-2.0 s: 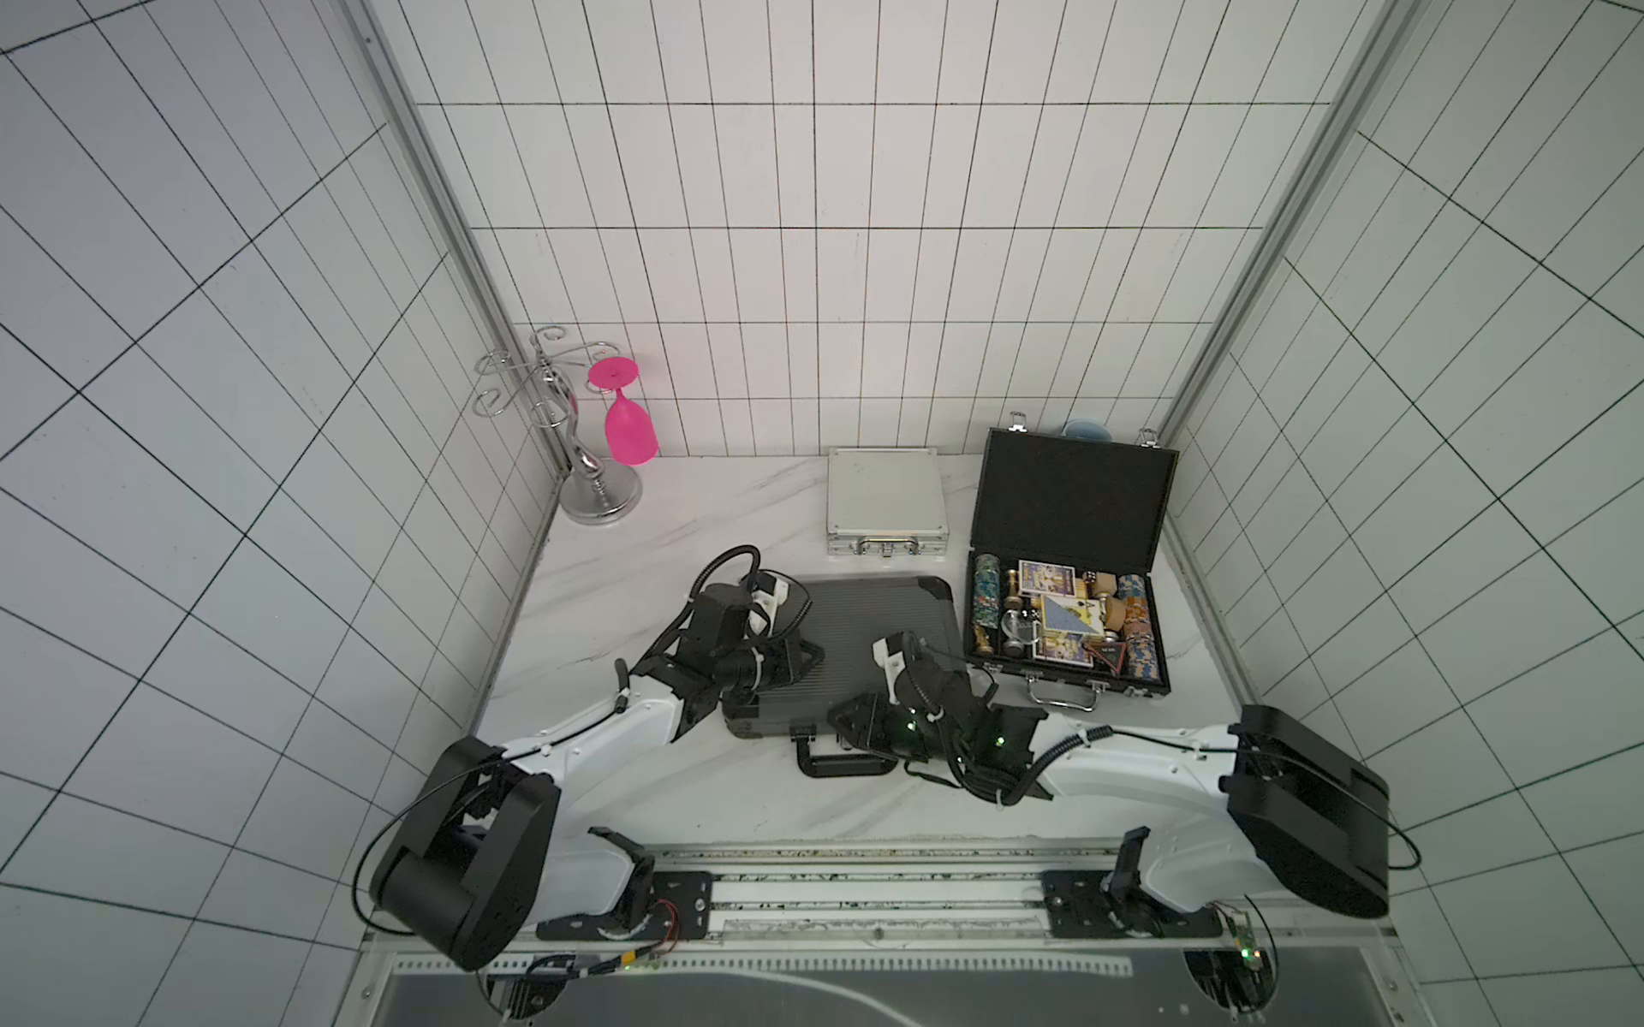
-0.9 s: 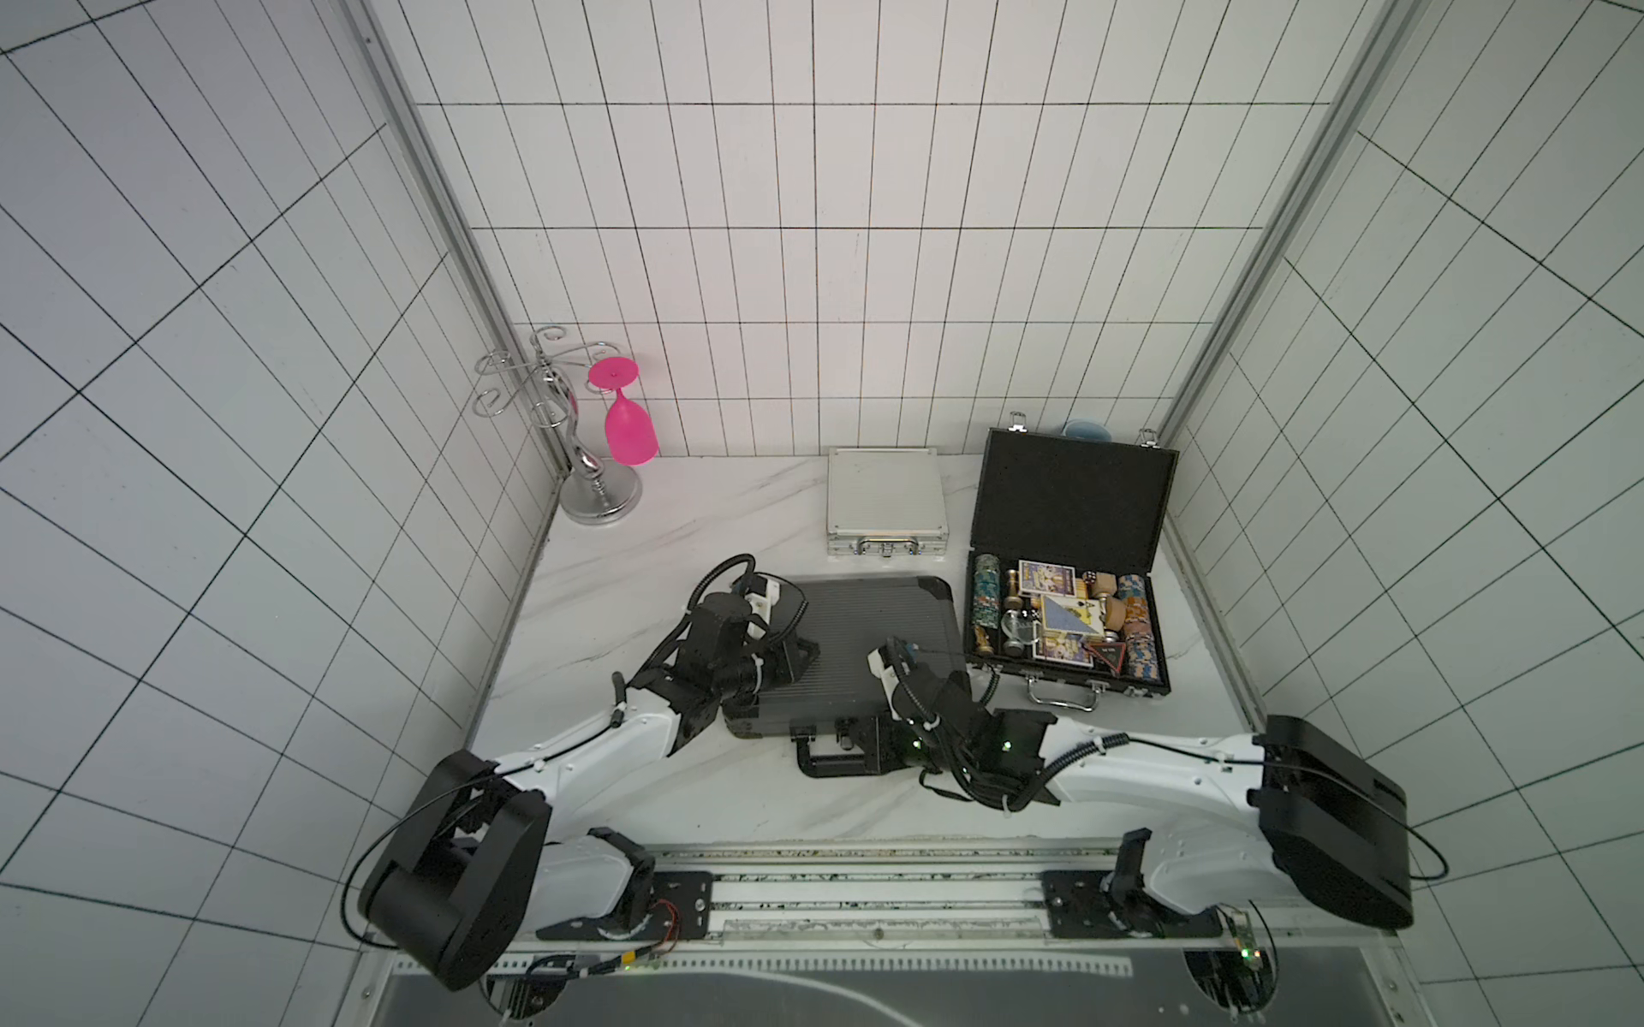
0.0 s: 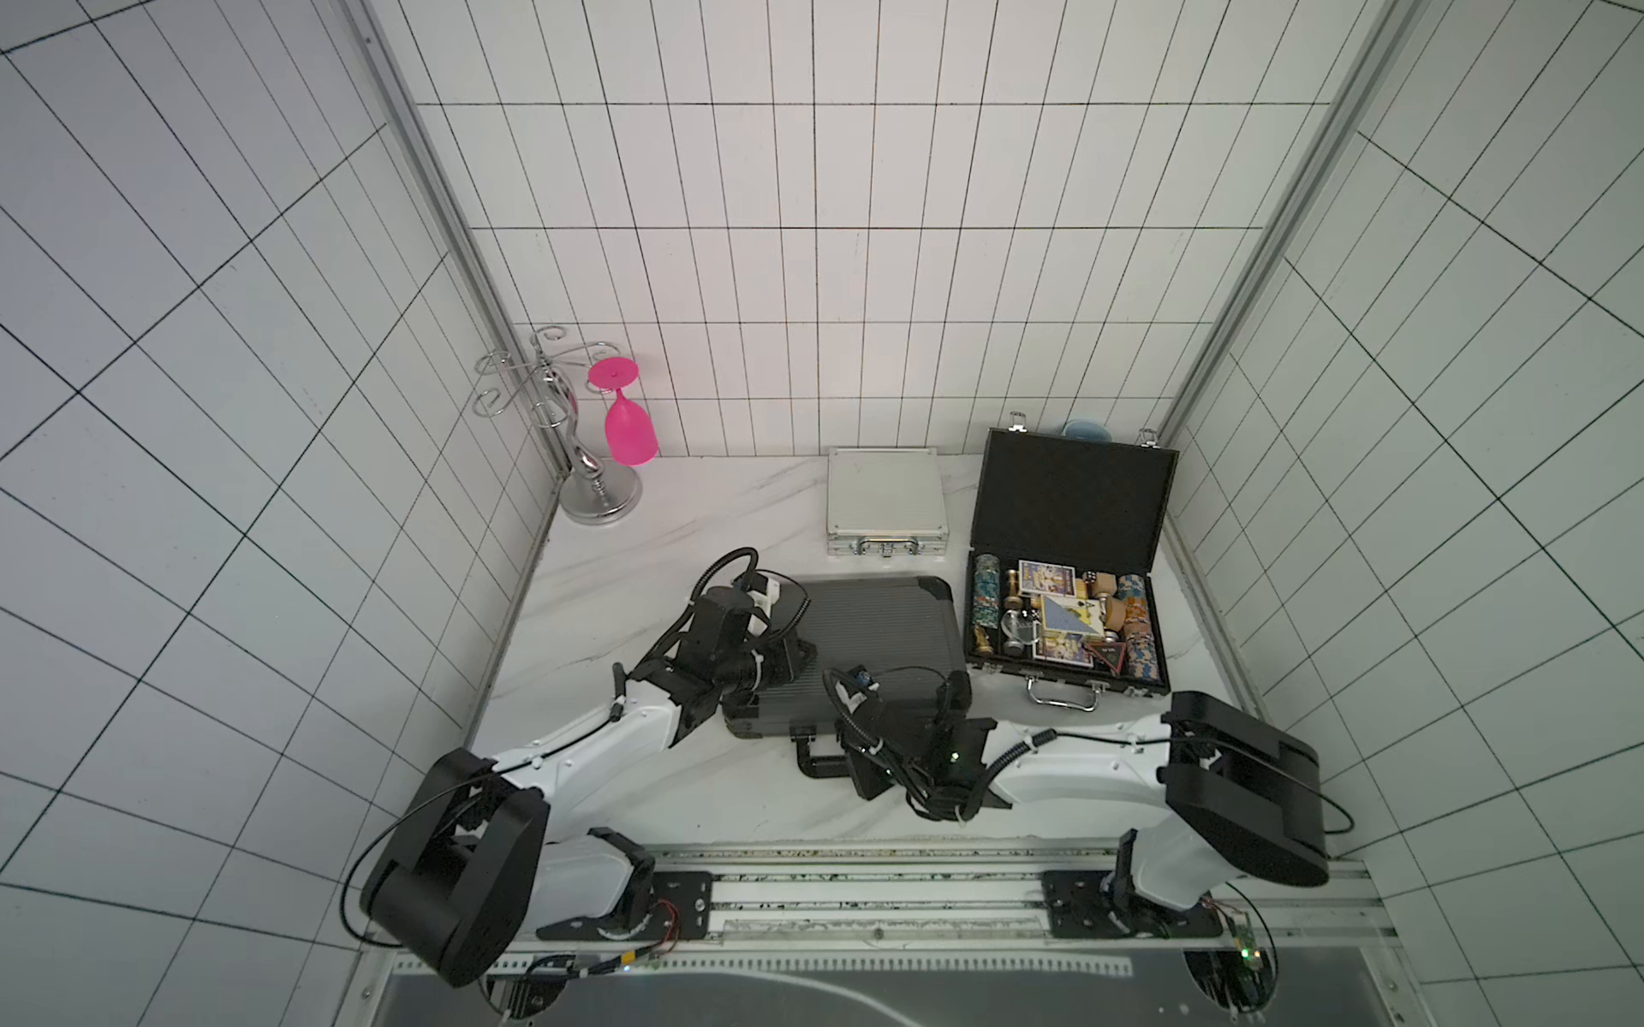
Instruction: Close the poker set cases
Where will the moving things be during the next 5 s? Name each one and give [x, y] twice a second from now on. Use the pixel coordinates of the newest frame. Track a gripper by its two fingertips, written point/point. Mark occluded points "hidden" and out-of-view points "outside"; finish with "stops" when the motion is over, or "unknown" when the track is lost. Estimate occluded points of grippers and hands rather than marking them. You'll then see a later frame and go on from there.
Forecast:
robot's left gripper: [812, 660]/[812, 660] [815, 659]/[815, 659] [817, 658]/[817, 658] [816, 657]/[817, 657] [817, 657]/[817, 657] [819, 655]/[820, 654] [819, 655]/[820, 654] [819, 654]/[819, 654] [818, 651]/[819, 651] [798, 646]/[815, 641] [745, 645]/[780, 638]
robot's right gripper: [852, 749]/[855, 748] [854, 747]/[856, 745] [854, 748]/[856, 745] [819, 744]/[820, 741] [829, 740]/[831, 737] [846, 749]/[847, 746] [846, 745]/[848, 742] [832, 737]/[834, 735] [865, 654]/[867, 652] [931, 629]/[972, 615] [932, 631]/[986, 620]

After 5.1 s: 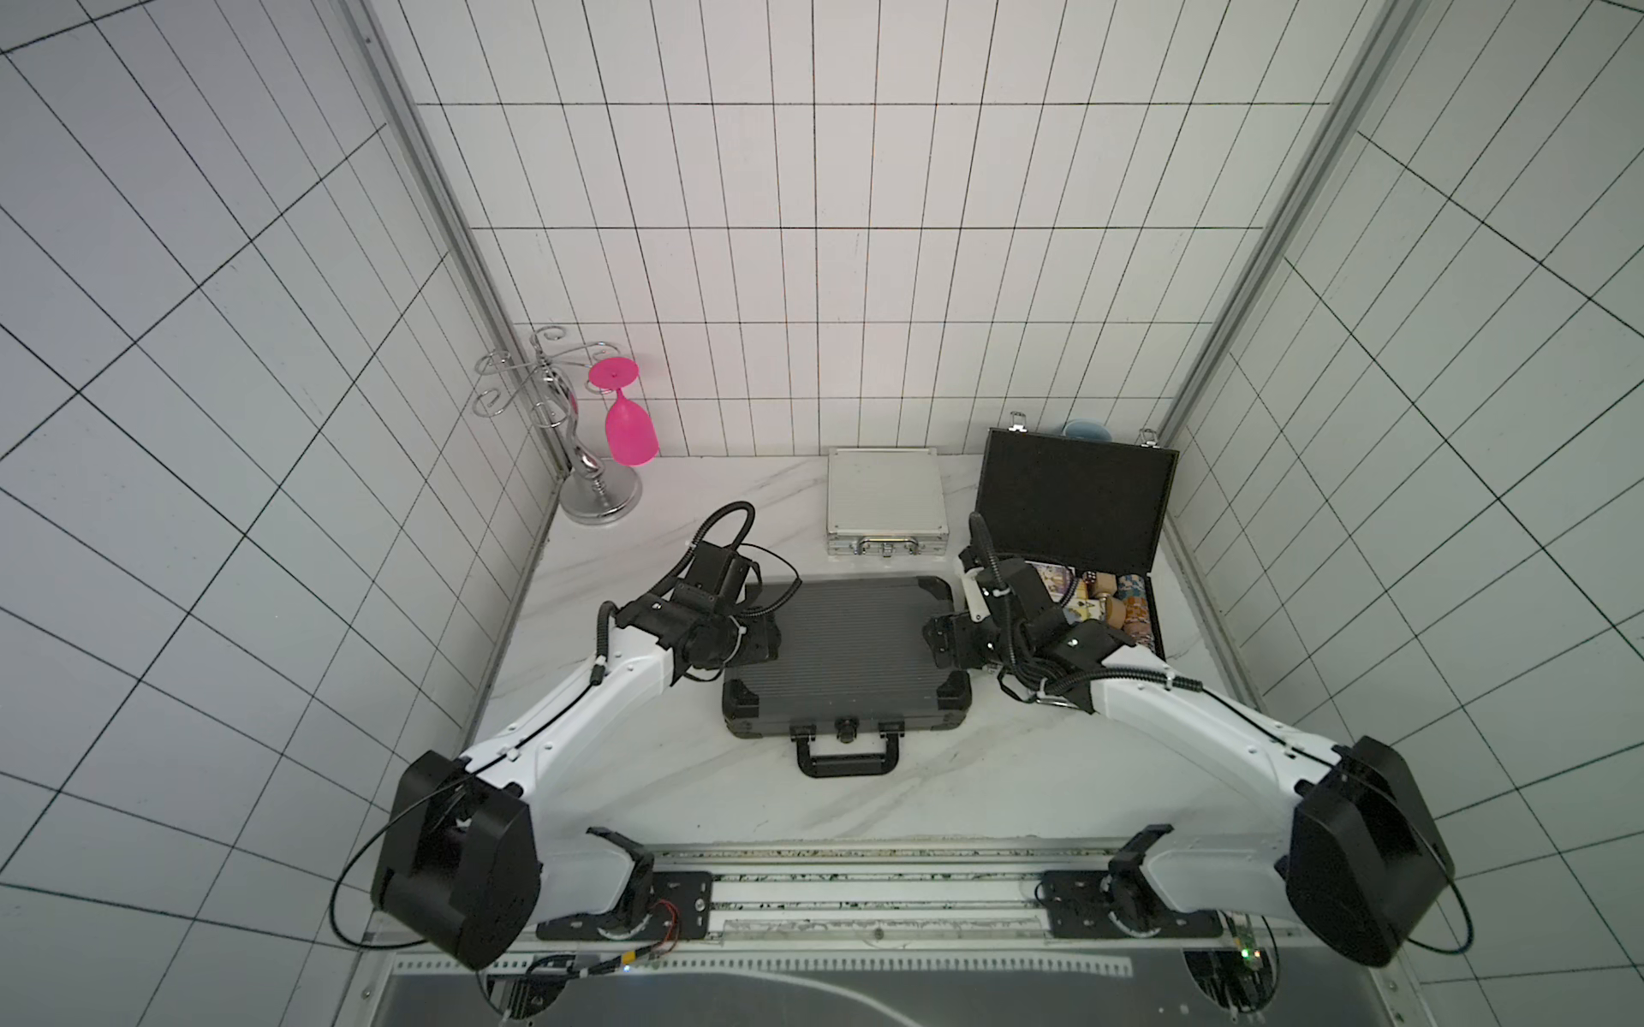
dark grey poker case: [845, 660] [845, 660] [845, 660] [845, 660] [845, 660] [845, 660] [845, 660] [791, 657] [737, 655] stops
robot's left gripper: [743, 646]/[779, 639] [778, 701]/[817, 712] [791, 729]/[831, 750] [790, 732]/[833, 747] [813, 679]/[857, 683] [740, 630]/[784, 622] [708, 642]/[753, 632] [676, 649]/[721, 636] [707, 627]/[754, 624] [705, 731]/[749, 725] [707, 736]/[753, 726]
robot's right gripper: [927, 631]/[981, 621] [927, 627]/[980, 618] [930, 622]/[982, 616] [927, 620]/[978, 614] [927, 623]/[973, 619] [926, 644]/[969, 642] [922, 648]/[952, 651] [870, 641]/[898, 641] [821, 641]/[850, 640] stops

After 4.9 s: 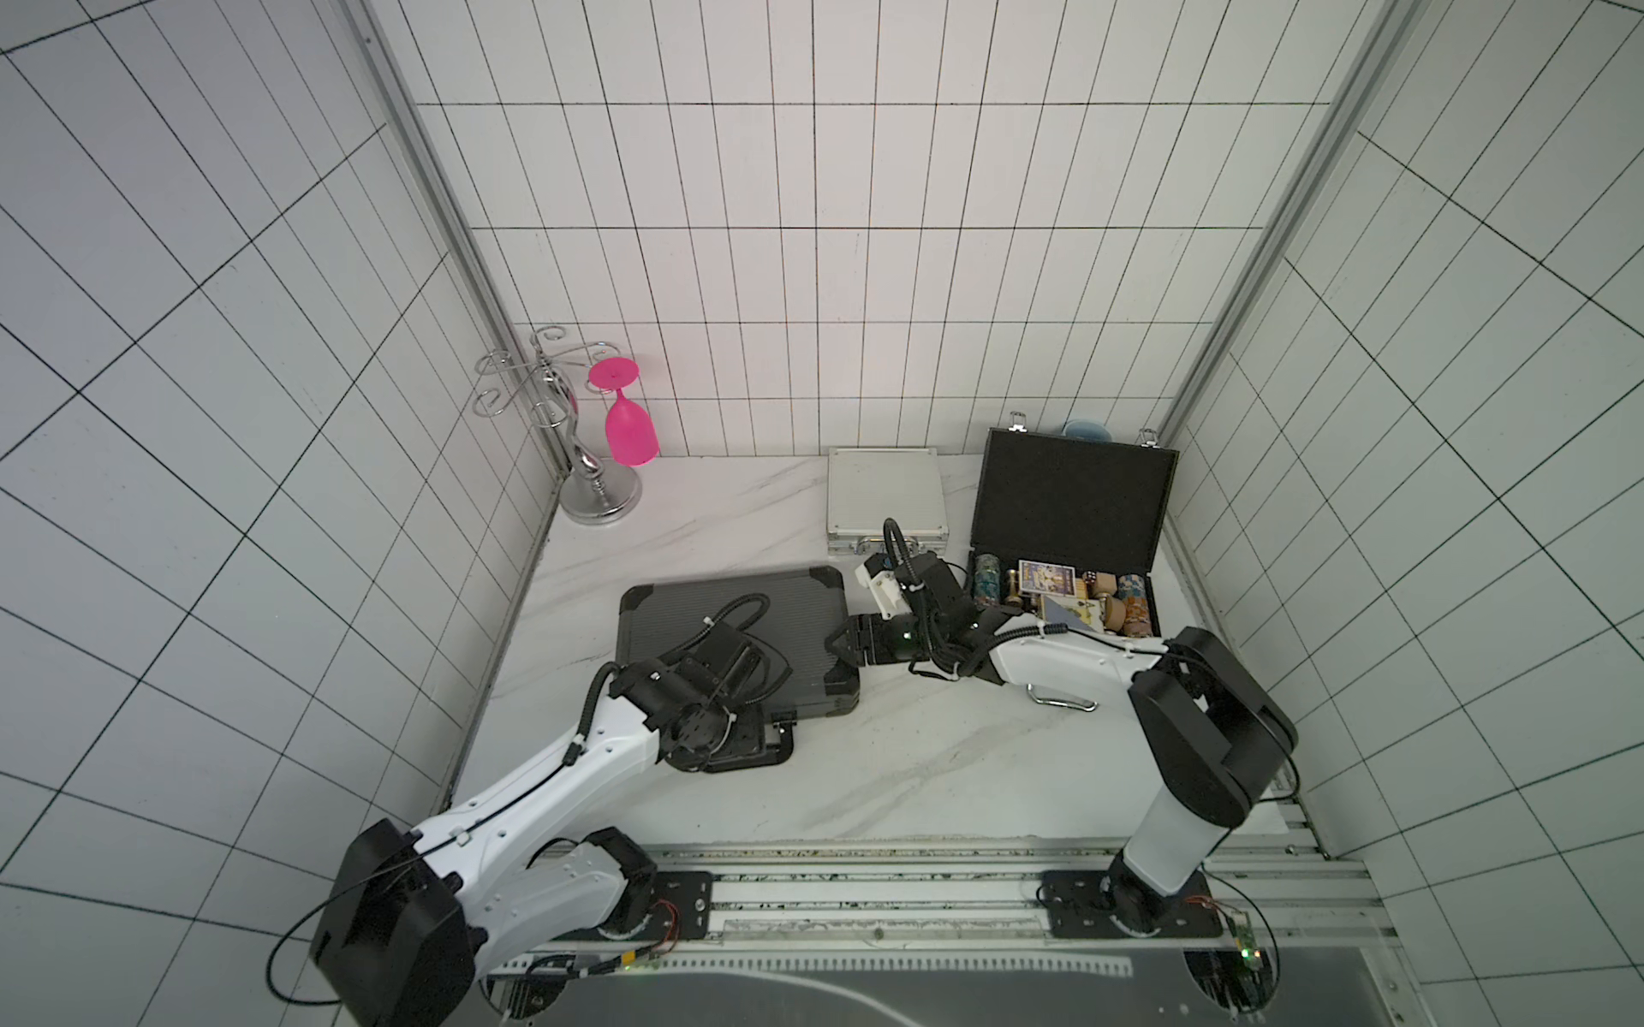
dark grey poker case: [737, 655] [737, 650] [724, 600] [719, 579] [718, 576] [717, 574] [717, 573] [717, 573] [717, 571] [723, 562] [729, 555]
robot's left gripper: [714, 747]/[759, 738] [705, 726]/[749, 714] [698, 671]/[738, 655] [695, 642]/[732, 627] [659, 582]/[697, 561] [560, 619]/[596, 584] [597, 604]/[624, 578] [607, 569]/[621, 556] [610, 551]/[623, 540] [630, 525]/[643, 515] [628, 525]/[649, 510]
robot's right gripper: [825, 647]/[855, 644] [819, 641]/[849, 638] [802, 600]/[832, 598] [794, 578]/[824, 577] [796, 577]/[825, 575] [796, 578]/[826, 576] [796, 579]/[825, 577] [795, 576]/[823, 576] [794, 560]/[821, 564] [805, 540]/[829, 544] [801, 520]/[826, 525]

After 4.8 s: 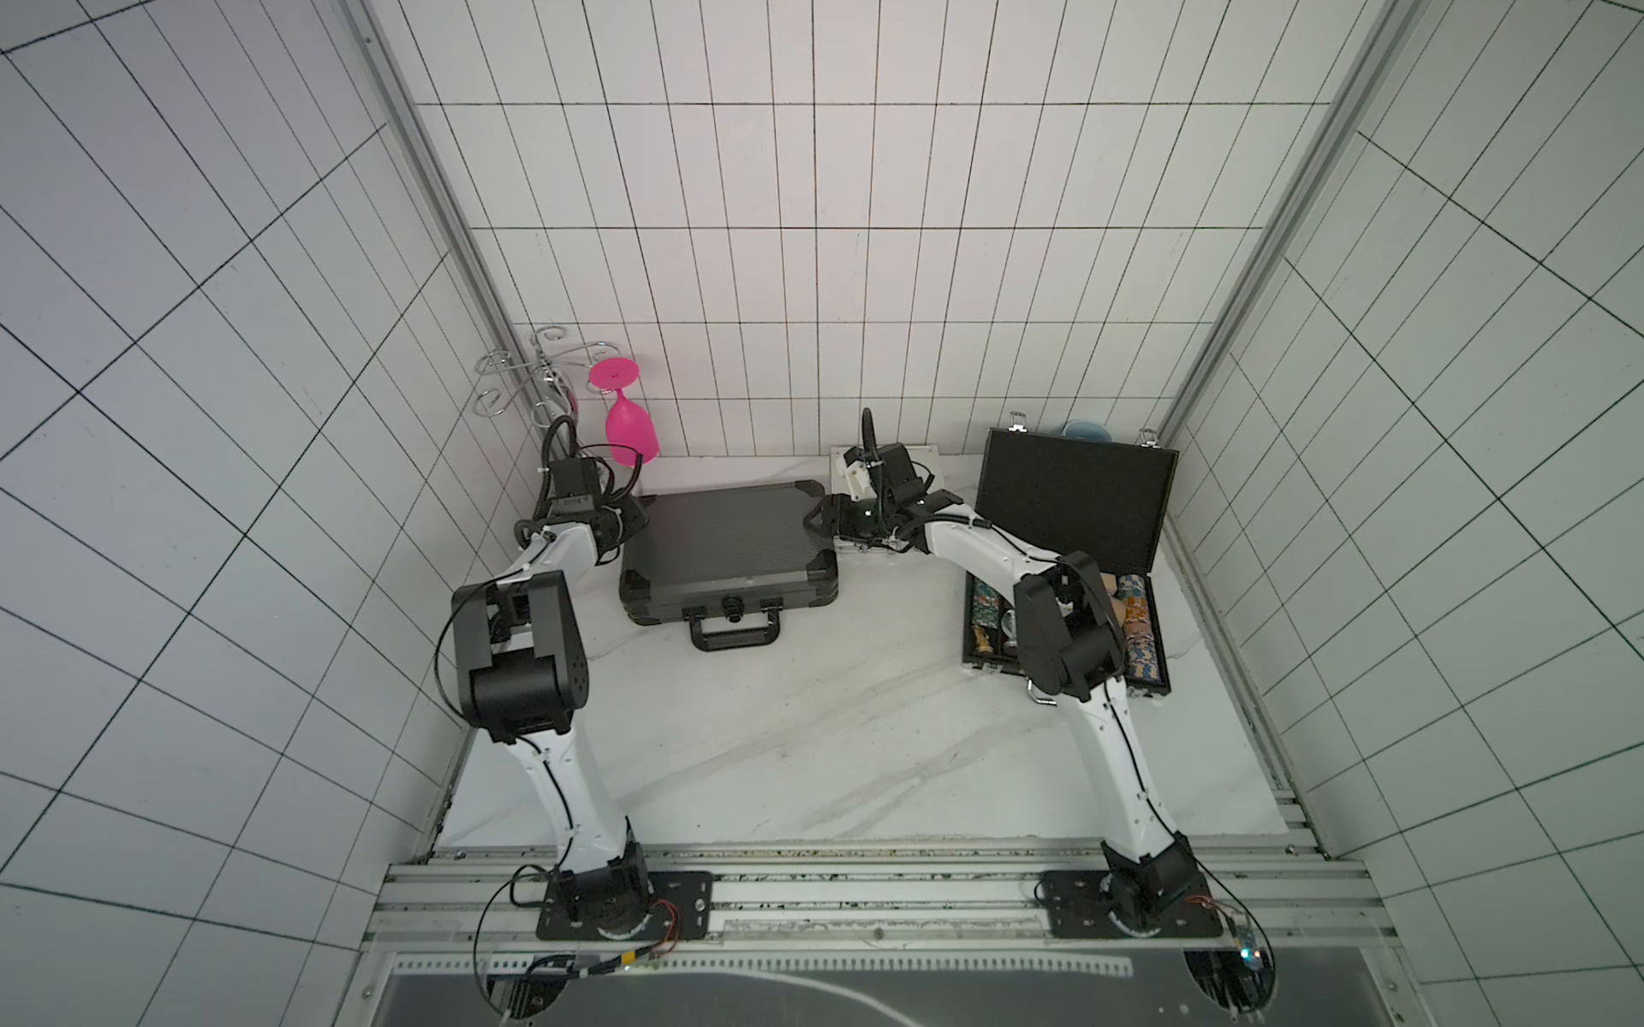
dark grey poker case: [729, 555] [729, 555] [729, 555] [728, 552] [727, 549] [712, 524] stops
robot's left gripper: [631, 522]/[646, 511] [626, 507]/[655, 489] [712, 637]/[744, 624] [710, 620]/[742, 604] [712, 620]/[742, 605] [701, 593]/[730, 577] [730, 556]/[759, 542] [765, 594]/[796, 586] [772, 611]/[804, 603] [772, 602]/[804, 595] [771, 593]/[803, 586]
robot's right gripper: [802, 523]/[826, 527] [800, 519]/[828, 523] [822, 497]/[853, 497] [838, 529]/[870, 529] [837, 526]/[869, 524] [841, 543]/[873, 540] [891, 531]/[923, 532] [959, 605]/[976, 607] [956, 617]/[973, 619] [963, 621]/[967, 622] [954, 647]/[958, 648]

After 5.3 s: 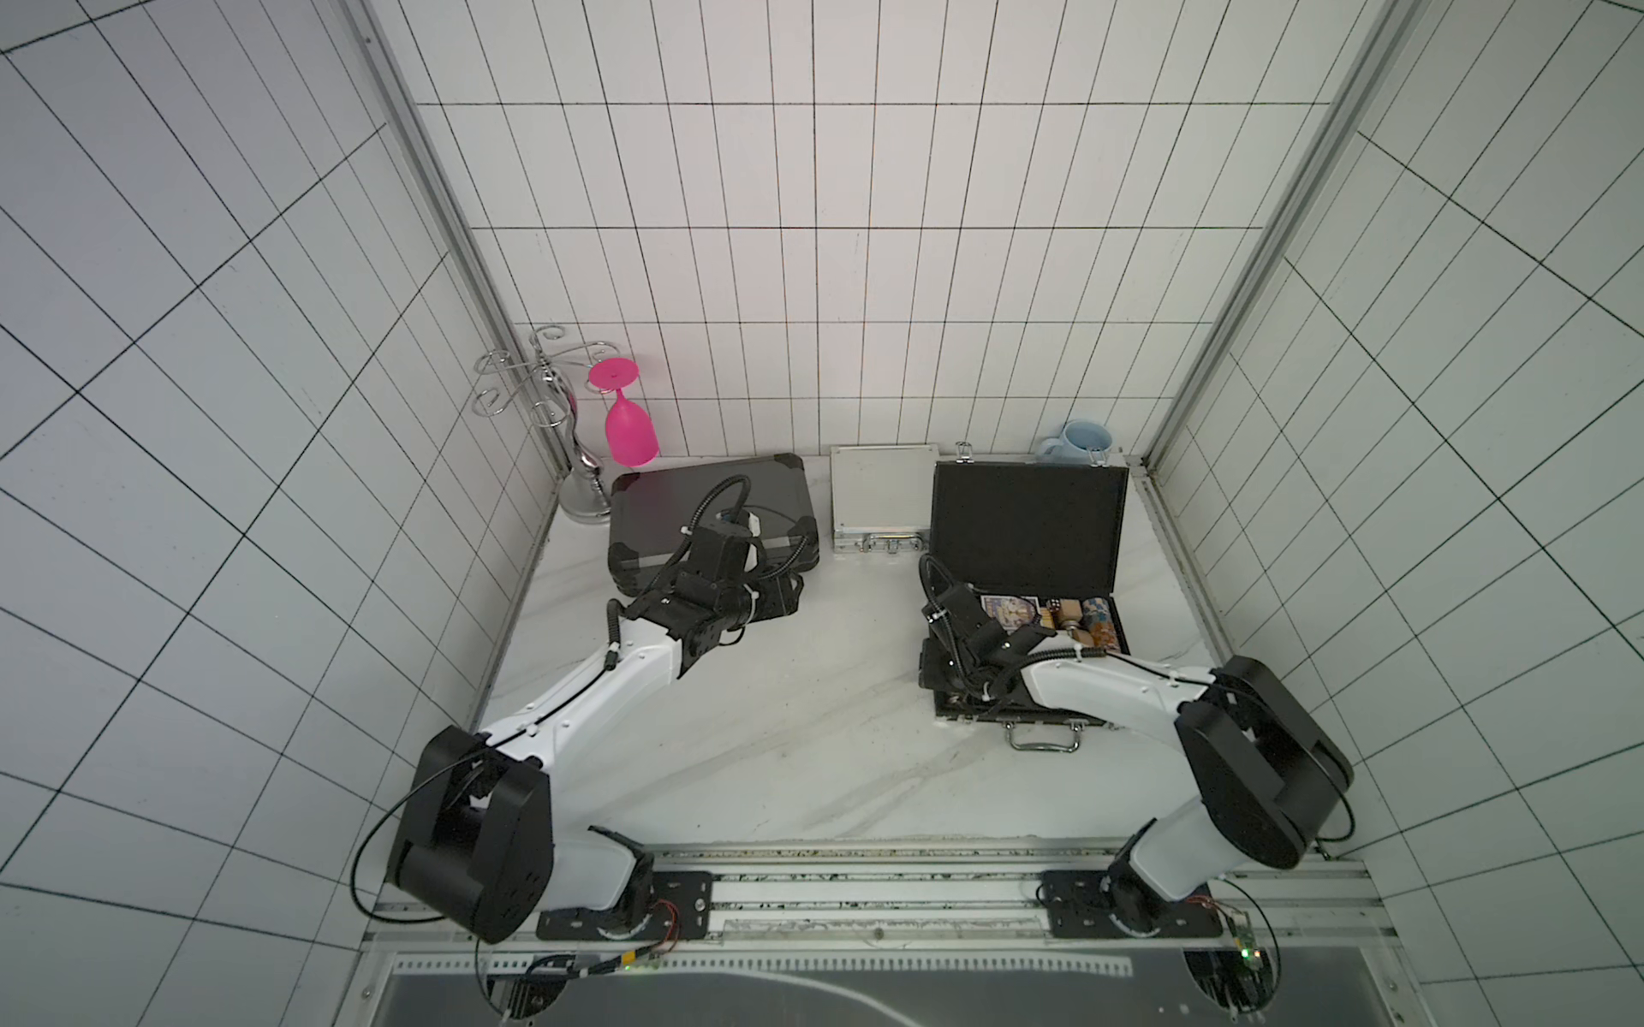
black poker case with silver handle: [1030, 596] [967, 596] [920, 588] stops
robot's left gripper: [768, 589]/[800, 581] [746, 586]/[778, 576] [739, 585]/[772, 575] [774, 607]/[805, 603] [817, 652]/[838, 651] [819, 659]/[834, 657] [820, 659]/[834, 658] [826, 658]/[835, 658] [828, 657]/[834, 657] [823, 654]/[830, 654] [811, 626]/[829, 625]
robot's right gripper: [930, 670]/[933, 670] [862, 670]/[866, 670] [812, 673]/[832, 671] [838, 625]/[867, 624] [985, 592]/[1003, 596] [1008, 598]/[1021, 601] [1017, 611]/[1030, 614] [1016, 628]/[1026, 631] [1016, 631]/[1020, 633] [1018, 648]/[1021, 649] [1018, 651]/[1039, 660]

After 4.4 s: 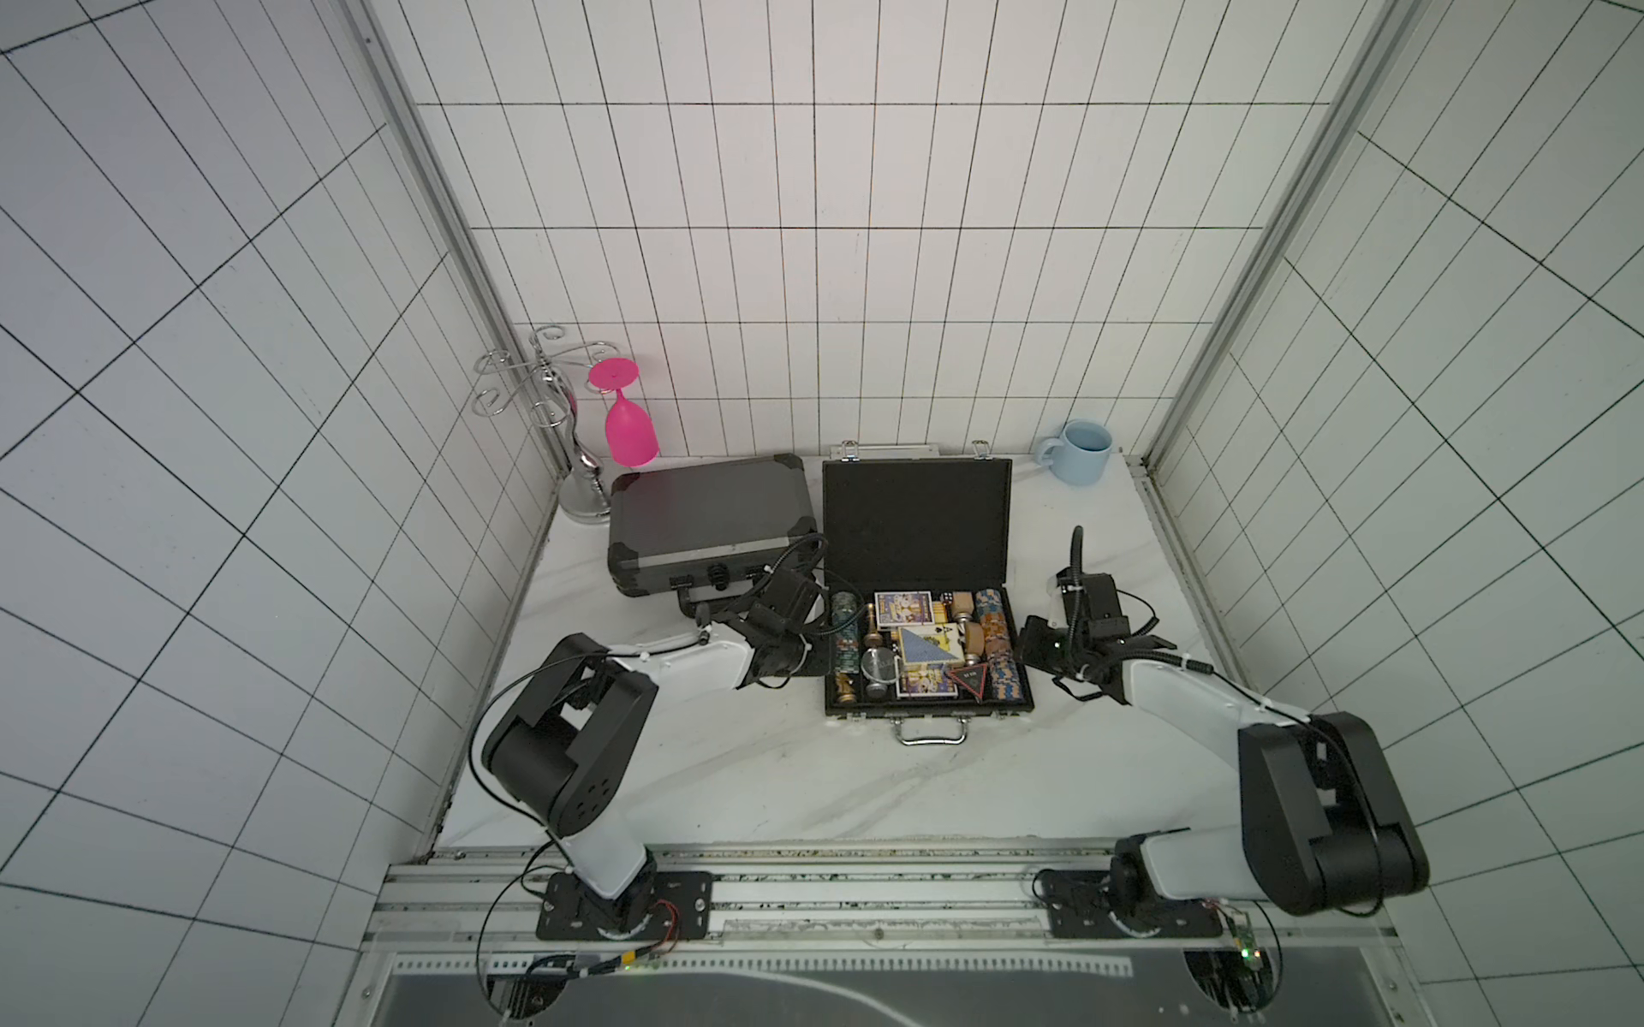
robot's left gripper: [824, 655]/[830, 654] [812, 641]/[828, 640] [798, 548]/[829, 541] [806, 508]/[835, 500] [798, 472]/[824, 464] [812, 474]/[840, 463] [826, 474]/[857, 464] [829, 477]/[860, 469] [842, 471]/[865, 466] [845, 474]/[864, 475] [841, 486]/[860, 492]
robot's right gripper: [1019, 644]/[1021, 645] [1018, 658]/[1036, 665] [1005, 591]/[1037, 601] [986, 559]/[1039, 577] [977, 539]/[1028, 553] [977, 539]/[1029, 552] [977, 540]/[1029, 554] [978, 540]/[1030, 554] [971, 539]/[1023, 551] [979, 531]/[1034, 543] [992, 504]/[1051, 514]

